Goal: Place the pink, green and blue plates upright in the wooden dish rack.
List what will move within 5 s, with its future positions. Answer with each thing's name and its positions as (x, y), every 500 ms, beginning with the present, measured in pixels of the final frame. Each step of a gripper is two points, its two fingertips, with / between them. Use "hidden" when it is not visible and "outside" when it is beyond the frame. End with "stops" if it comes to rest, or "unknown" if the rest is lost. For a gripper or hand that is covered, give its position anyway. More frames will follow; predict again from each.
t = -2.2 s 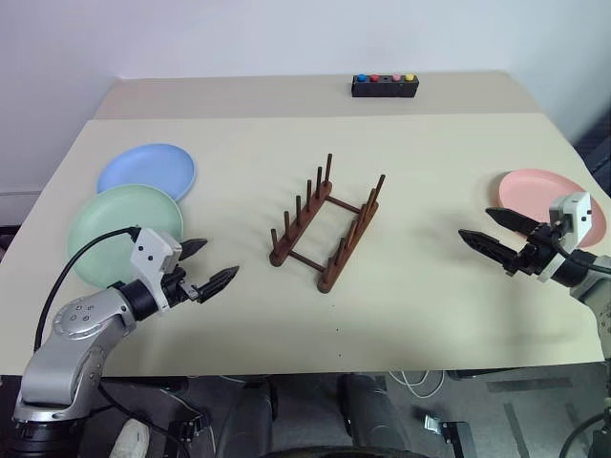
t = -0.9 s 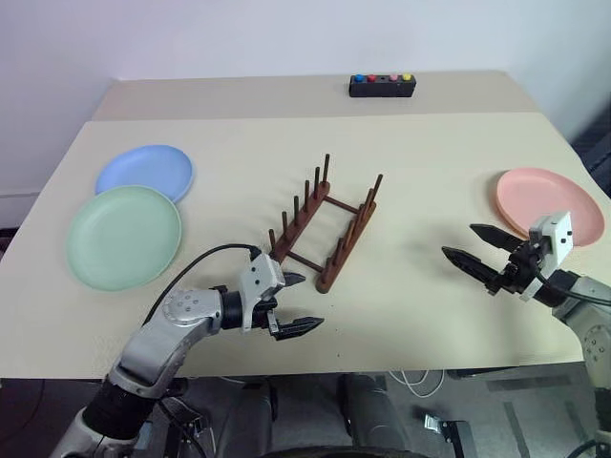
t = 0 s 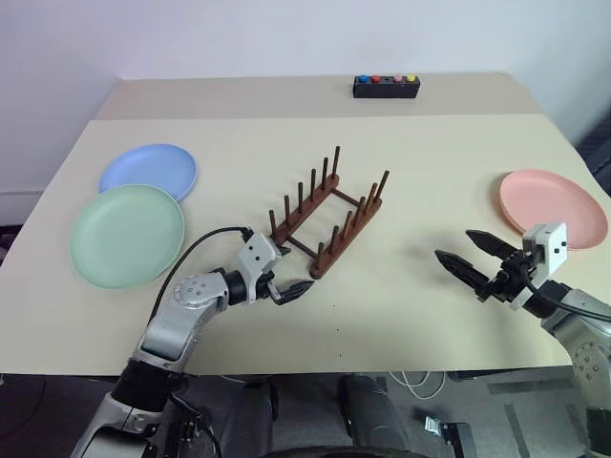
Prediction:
wooden dish rack: (327, 218) (330, 216) (336, 219) (346, 230) (362, 235) (378, 231) (382, 228) (384, 230) (385, 231) (385, 231) (384, 226)
left gripper: (291, 249)/(314, 281) (311, 259)/(325, 282) (310, 263)/(320, 278) (304, 269)/(310, 283) (310, 267)/(313, 282) (322, 254)/(324, 270) (326, 250)/(328, 265) (328, 251)/(329, 267) (314, 239)/(316, 269) (323, 266)/(324, 281) (331, 269)/(333, 274)
right gripper: (434, 251)/(465, 231) (432, 250)/(462, 230) (431, 249)/(462, 229) (429, 249)/(461, 229) (430, 249)/(461, 230) (436, 252)/(467, 233) (443, 255)/(475, 237) (445, 257)/(477, 240) (453, 265)/(478, 250) (440, 279)/(450, 271) (431, 272)/(434, 269)

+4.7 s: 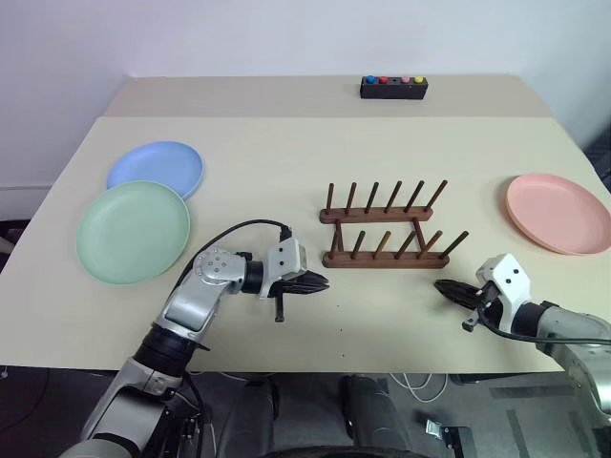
wooden dish rack: (385, 231) (383, 222) (382, 218) stops
pink plate: (555, 210) (555, 210) (555, 210) (555, 210) (555, 210) (558, 212) (562, 190) (523, 131) (470, 106) (462, 129) (463, 138)
left gripper: (329, 281)/(330, 286) (333, 261)/(334, 266) (332, 254)/(334, 259) (333, 261)/(335, 266) (342, 272)/(343, 277) (344, 275)/(345, 281) (345, 273)/(346, 279) (342, 267)/(343, 273) (337, 263)/(339, 269) stops
right gripper: (433, 284)/(436, 281) (429, 264)/(432, 261) (428, 257)/(431, 253) (451, 257)/(460, 250) (481, 245)/(502, 236) (508, 230)/(524, 219) (516, 208)/(523, 201) (497, 149)/(503, 145) (479, 114)/(484, 110) (482, 123)/(487, 119) (482, 128)/(487, 124)

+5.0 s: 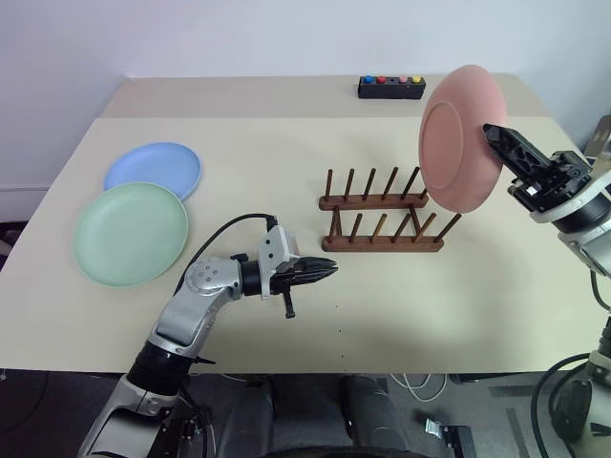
pink plate: (463, 138) (459, 167) (455, 180) (447, 179) (445, 178) (445, 178) (445, 178) (447, 180) (453, 183) stops
green plate: (127, 236) (127, 236) (127, 236) (127, 236) (127, 236) (125, 236) (122, 236) (138, 206) (169, 131) (253, 96) (288, 95)
left gripper: (336, 262)/(338, 268) (336, 262)/(338, 268) (336, 262)/(338, 268) (289, 218)/(301, 233) (109, 190)/(152, 193) (62, 214)/(101, 208) (72, 249)/(91, 239) (83, 219)/(88, 216) (97, 126)/(103, 123) (181, 77)/(187, 74) (217, 73)/(224, 70)
right gripper: (482, 128)/(487, 124) (483, 127)/(490, 123) (528, 91)/(534, 85) (425, 118)/(452, 71) (338, 187)/(358, 135) (321, 219)/(334, 168) (319, 245)/(327, 192) (317, 244)/(324, 190) (312, 216)/(324, 160) (300, 199)/(309, 146) (294, 193)/(295, 154)

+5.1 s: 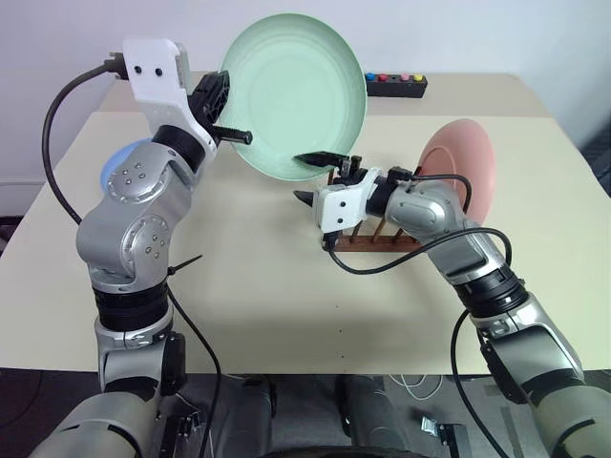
green plate: (292, 96) (292, 104) (309, 80) (347, 49) (400, 94) (412, 135) (412, 144) (410, 160) (407, 182) stops
left gripper: (221, 73)/(228, 71) (226, 75)/(234, 73) (158, 19)/(215, 21) (188, 111)/(234, 126) (275, 201)/(304, 234) (300, 229)/(324, 267) (300, 230)/(324, 268) (300, 229)/(324, 268) (301, 229)/(325, 267) (293, 222)/(319, 259) (272, 205)/(302, 237)
right gripper: (293, 192)/(293, 156) (295, 181)/(291, 171) (307, 159)/(308, 148) (337, 114)/(355, 103) (402, 118)/(410, 114) (415, 133)/(421, 130) (417, 134)/(423, 131) (414, 135)/(421, 132) (409, 131)/(418, 128) (406, 133)/(420, 122) (395, 144)/(420, 112)

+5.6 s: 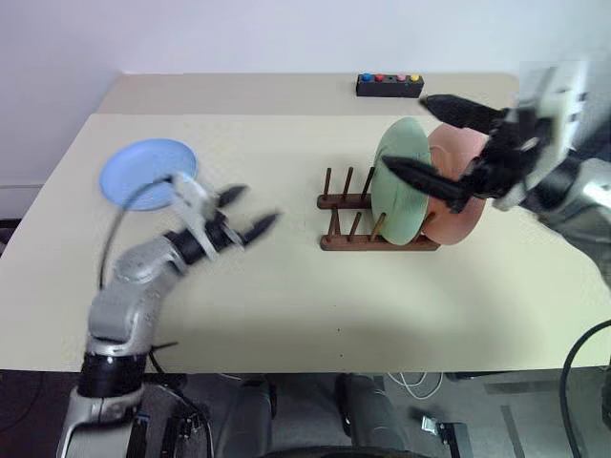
blue plate: (150, 176) (150, 176) (150, 176) (168, 156) (223, 76) (306, 65) (324, 68) (324, 53) (327, 29) (330, 23) (343, 92)
left gripper: (247, 186)/(282, 212) (95, 174)/(128, 162) (111, 196)/(134, 189) (117, 168)/(122, 165) (158, 74)/(163, 71) (235, 48)/(242, 45) (250, 50)/(257, 47) (221, 70)/(240, 70) (177, 101)/(215, 107) (205, 157)/(247, 178) (267, 207)/(295, 241)
right gripper: (381, 157)/(419, 100) (345, 182)/(372, 119) (344, 190)/(370, 130) (341, 175)/(371, 114) (319, 181)/(337, 118) (303, 181)/(309, 123) (312, 165)/(310, 136) (309, 133)/(310, 121) (303, 94)/(313, 83) (307, 67)/(328, 55) (340, 92)/(347, 89)

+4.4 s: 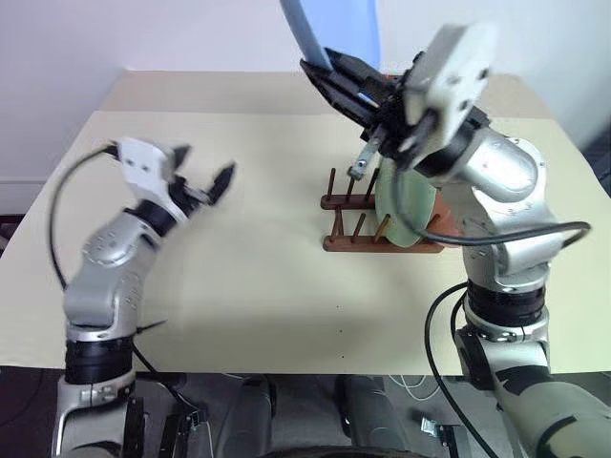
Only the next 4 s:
blue plate: (327, 8) (340, 84) (353, 122) (357, 135) (357, 160) (353, 181) stops
left gripper: (190, 145)/(235, 162) (265, 205)/(294, 239) (271, 213)/(298, 247) (273, 214)/(300, 248) (274, 215)/(301, 249) (275, 215)/(302, 249) (277, 212)/(304, 247) (270, 207)/(298, 240) (238, 216)/(266, 241)
right gripper: (300, 61)/(324, 48) (337, 89)/(344, 85) (353, 107)/(359, 104) (356, 114)/(362, 112) (356, 135)/(362, 133) (353, 139)/(361, 136) (354, 134)/(368, 130) (479, 116)/(513, 90) (510, 255)/(538, 239)

